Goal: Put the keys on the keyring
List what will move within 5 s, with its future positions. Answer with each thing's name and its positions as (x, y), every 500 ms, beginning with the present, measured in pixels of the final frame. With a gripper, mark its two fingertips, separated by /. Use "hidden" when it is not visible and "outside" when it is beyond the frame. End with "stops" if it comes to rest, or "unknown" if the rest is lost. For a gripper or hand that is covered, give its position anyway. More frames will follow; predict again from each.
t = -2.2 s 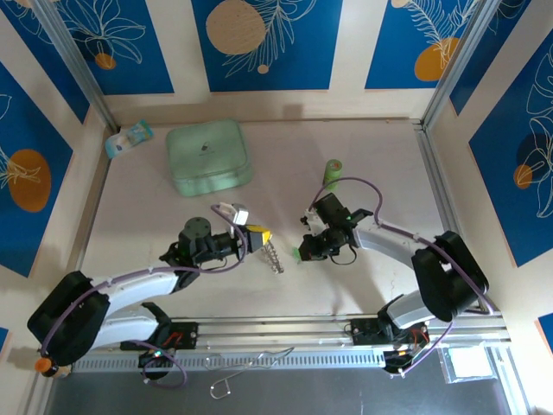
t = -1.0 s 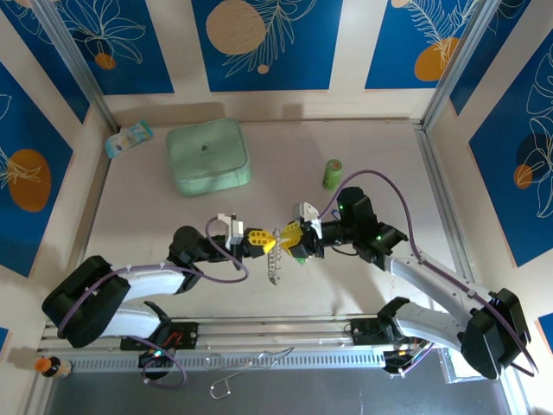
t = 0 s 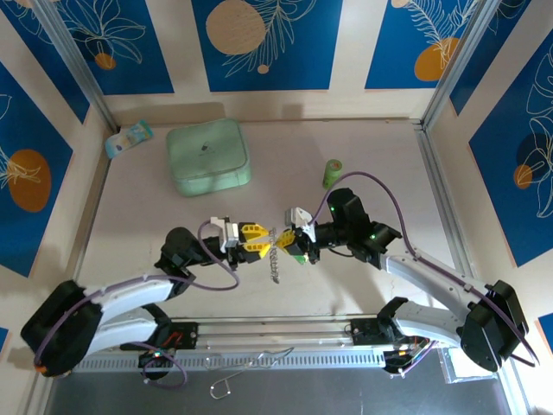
metal keyring holder with small rings: (274, 255) (275, 256) (274, 260) (271, 261) (272, 259) (274, 257) (278, 253) (294, 243) (322, 220) (332, 218) (341, 217)
key with yellow tag: (280, 246) (271, 250) (265, 254) (265, 253) (267, 252) (273, 248) (286, 238) (300, 225) (327, 204) (337, 202) (347, 200)
robot's left gripper: (268, 233)/(270, 244) (268, 244)/(269, 251) (269, 250)/(270, 251) (271, 248)/(271, 249) (272, 249)/(272, 249) (272, 249)/(272, 249) (256, 234)/(261, 250) (248, 239)/(255, 251) (277, 249)/(287, 255) (300, 259)/(310, 265) (298, 262)/(304, 267)
robot's right gripper: (278, 244)/(278, 243) (276, 246)/(276, 245) (274, 249)/(274, 248) (278, 253)/(278, 243) (274, 248)/(274, 242) (272, 246)/(272, 245) (283, 241)/(284, 240) (297, 224)/(297, 223) (331, 201)/(332, 200) (349, 198)/(349, 198) (360, 196)/(360, 196)

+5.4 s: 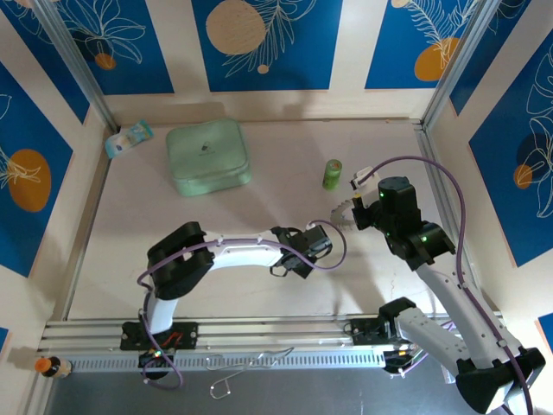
metal keyring holder with small rings: (348, 215) (348, 215) (348, 217) (347, 216) (330, 220) (317, 227) (310, 234) (311, 229) (315, 224) stops
key with yellow tag: (355, 198) (355, 198) (355, 198) (355, 198) (338, 204) (322, 210) stops
robot's left gripper: (299, 260)/(305, 265) (300, 261)/(303, 263) (299, 259)/(303, 262) (301, 260)/(302, 261) (291, 248)/(291, 248) (258, 241)/(259, 241) (257, 259)/(258, 260) stops
robot's right gripper: (360, 196)/(360, 196) (360, 196)/(360, 196) (360, 196)/(360, 196) (360, 196)/(360, 196) (347, 201)/(348, 200) (315, 215)/(315, 214) (320, 211)/(320, 211) stops

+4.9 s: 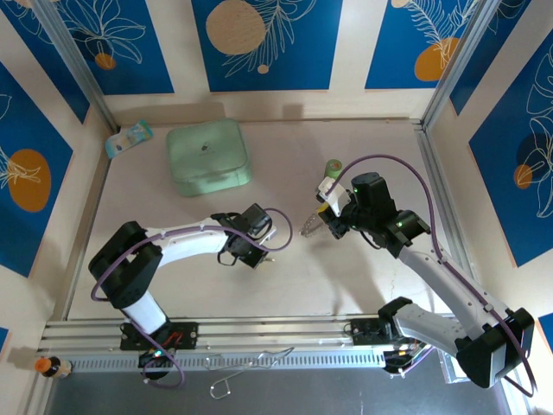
metal keyring holder with small rings: (315, 222) (308, 235) (290, 248) (274, 258) (272, 254) (275, 255) (276, 261) (273, 259) (270, 255) (275, 259) (272, 253)
key with green tag: (263, 259) (256, 258) hidden (257, 239) (262, 242) (265, 245) (267, 247) stops
key with yellow tag: (321, 209) (318, 213) (296, 232) (283, 237) (278, 240) (277, 242) (278, 243) (280, 244) (280, 244) stops
robot's left gripper: (256, 258)/(257, 259) (254, 238)/(254, 238) (251, 229)/(251, 229) (257, 236)/(257, 236) (261, 238)/(261, 238) (264, 242)/(264, 242) (265, 242)/(265, 242) (265, 243)/(265, 244) (265, 246)/(265, 247) (265, 249)/(265, 249) (263, 243)/(263, 251)
robot's right gripper: (322, 210)/(322, 210) (318, 211)/(319, 211) (293, 230)/(293, 229) (280, 238)/(280, 237) (274, 243)/(274, 242) (272, 243)/(272, 242) (273, 242)/(273, 241) (273, 242)/(273, 241) (273, 242)/(273, 241) (273, 240)/(273, 240) (272, 237)/(272, 237)

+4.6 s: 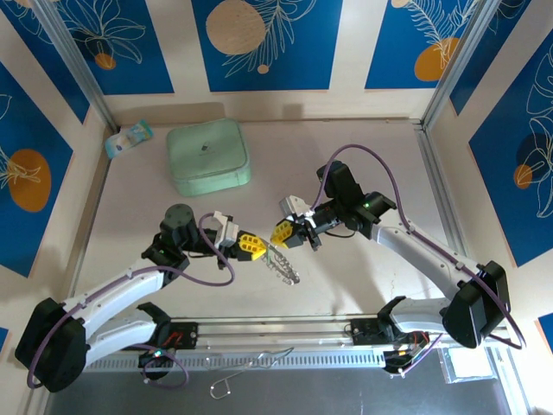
metal keyring holder with small rings: (276, 260) (270, 251) (270, 258) (268, 257) (266, 250) (250, 237) (243, 234) (245, 236) (245, 237) (243, 242) (247, 249)
key with green tag: (265, 254) (268, 248) (265, 243) hidden hidden hidden hidden hidden hidden hidden hidden
key with yellow tag: (279, 243) (277, 239) (260, 247) (260, 246) (260, 245) hidden hidden (243, 235) stops
robot's left gripper: (265, 249)/(265, 249) (262, 242)/(262, 251) (261, 233)/(263, 244) (264, 238)/(265, 243) (264, 236)/(264, 236) (244, 219)/(245, 219) (243, 224)/(243, 224) (243, 228)/(244, 228) (245, 231)/(245, 231) stops
robot's right gripper: (273, 240)/(273, 240) (272, 237)/(272, 236) (269, 238)/(269, 237) (266, 239)/(266, 238) (266, 236)/(266, 226) (261, 260)/(262, 250) (243, 250)/(251, 235) (248, 248)/(256, 233) (245, 246)/(249, 235) (253, 239)/(254, 238) (259, 252)/(264, 240)

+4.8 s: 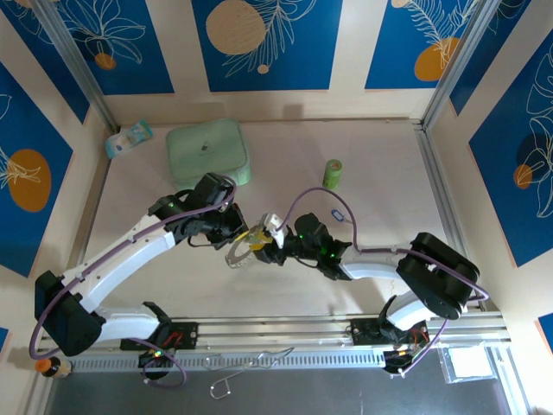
metal keyring holder with small rings: (245, 247) (251, 251) (247, 251) (256, 250) (264, 250) (266, 259) (269, 253) (272, 254) (270, 255) (271, 255) (258, 255)
key with yellow tag: (243, 236) (245, 239) (246, 240) (258, 238) (270, 236) (274, 241) (268, 242) stops
robot's left gripper: (245, 232)/(245, 232) (248, 238)/(248, 238) (250, 239)/(250, 239) (246, 240)/(251, 235) (227, 204)/(239, 210) (260, 230)/(262, 243) (265, 238)/(266, 244) (266, 239)/(266, 239) stops
robot's right gripper: (252, 246)/(257, 235) (256, 251)/(262, 238) (251, 244)/(255, 236) (252, 239)/(253, 238) (266, 235)/(266, 234) (273, 240)/(273, 239) (270, 241)/(270, 240) (281, 241)/(282, 228) (275, 245)/(276, 236) (275, 241)/(275, 241) (273, 244)/(274, 236)

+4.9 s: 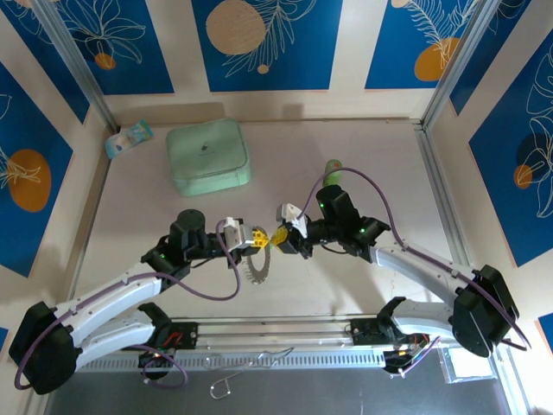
metal keyring holder with small rings: (257, 256) (265, 251) (276, 253) (274, 253) (269, 254) (268, 255) (267, 255) (274, 255) (268, 255) (267, 258) (273, 252)
robot's right gripper: (272, 243)/(273, 239) (273, 245)/(274, 235) (279, 246)/(280, 235) (274, 245)/(274, 238) (274, 239)/(274, 239) (271, 240)/(271, 239) (282, 241)/(282, 231) (277, 242)/(278, 233) (277, 240)/(277, 239) (280, 242)/(280, 235) (276, 242)/(276, 234)

